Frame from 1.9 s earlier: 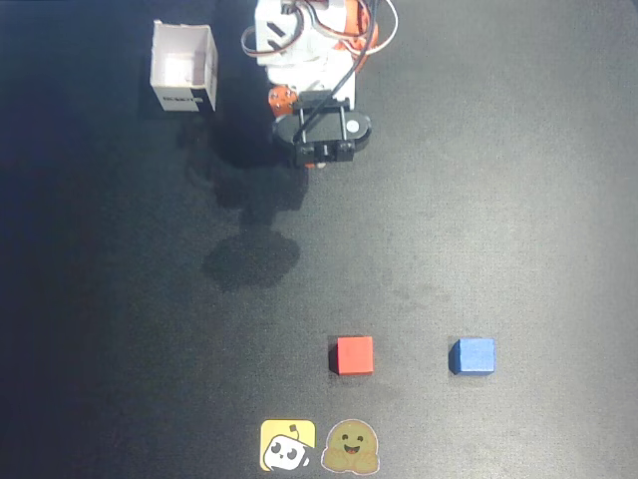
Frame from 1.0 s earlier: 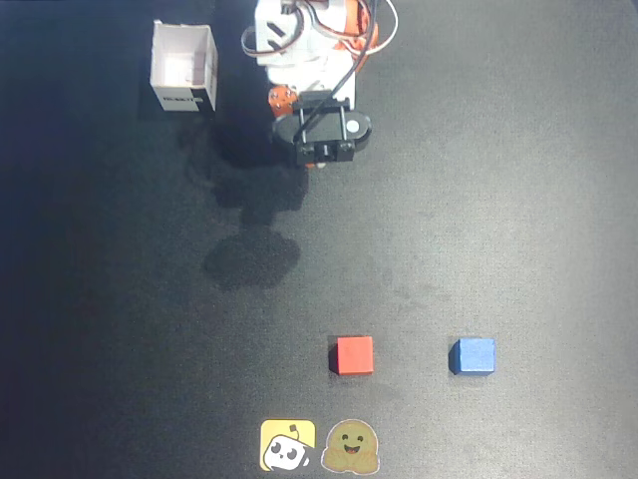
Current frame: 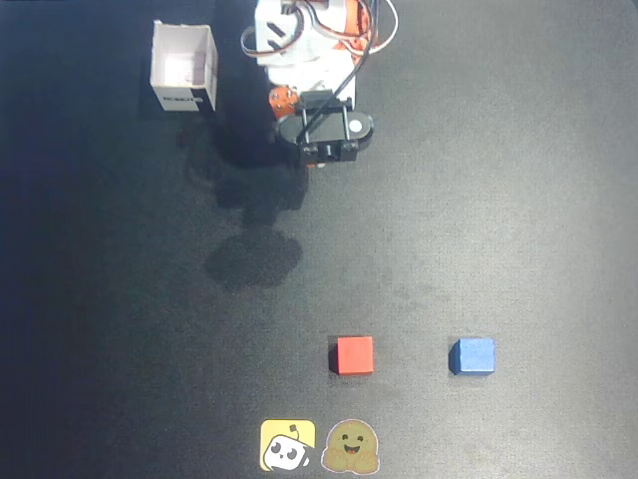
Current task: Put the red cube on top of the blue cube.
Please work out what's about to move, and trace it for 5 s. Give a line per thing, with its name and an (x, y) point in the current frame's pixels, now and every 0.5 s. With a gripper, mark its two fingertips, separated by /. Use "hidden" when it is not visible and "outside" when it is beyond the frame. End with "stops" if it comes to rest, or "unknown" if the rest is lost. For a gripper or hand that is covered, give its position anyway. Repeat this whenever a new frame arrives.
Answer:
red cube: (355, 355) (355, 355) (355, 355) (355, 355) (355, 355) (355, 355) (355, 355) (355, 355) (356, 355) (358, 355) (379, 342)
gripper: (308, 175)/(308, 175) (309, 190)/(309, 190) (331, 247)/(331, 239) (356, 300)/(355, 261) (363, 334)/(364, 295) (370, 362)/(372, 323) (375, 370)/(376, 331) (375, 375)/(377, 337) (375, 374)/(377, 349) (374, 374)/(376, 349) (398, 358)/(397, 332)

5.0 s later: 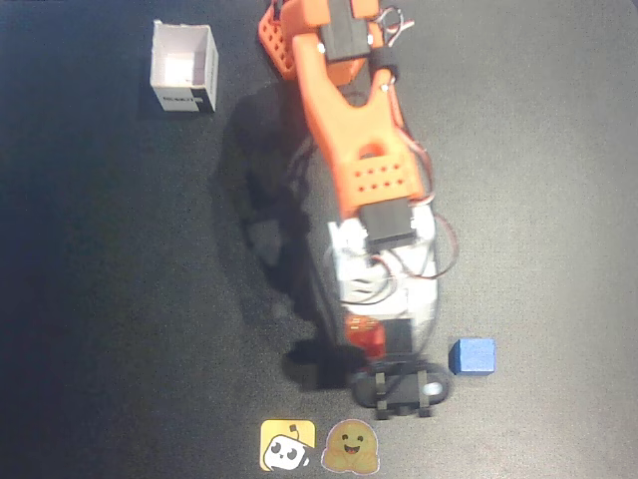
red cube: (379, 342) (422, 339) (436, 338) (458, 338) (476, 331) (478, 340) (482, 345) (482, 347) stops
gripper: (398, 358)/(397, 332) (440, 362)/(437, 336) (456, 354)/(452, 327) (476, 354)/(467, 329) (495, 350)/(491, 324) (497, 358)/(493, 332) (498, 364)/(495, 338) (503, 365)/(500, 339) (503, 366)/(501, 341) (503, 368)/(501, 341) (505, 372)/(503, 342)

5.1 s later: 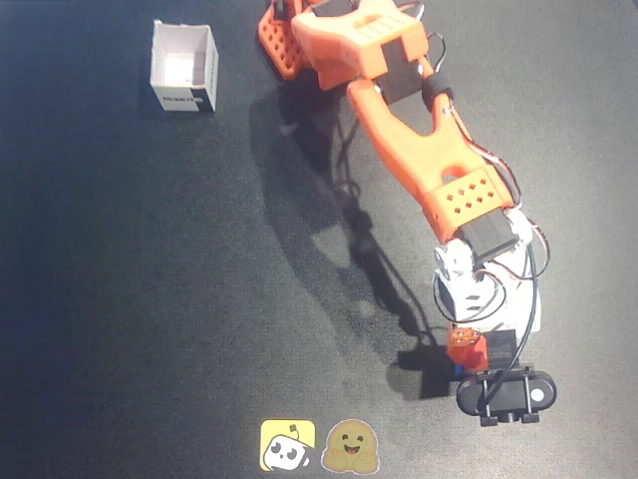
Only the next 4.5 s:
gripper: (506, 374)/(504, 341) (505, 374)/(504, 339) (504, 376)/(502, 341) (504, 376)/(502, 339) (504, 369)/(503, 332) (493, 332)/(494, 297) (400, 278)/(400, 278) (350, 226)/(350, 226) (332, 192)/(332, 192) (325, 178)/(325, 178)

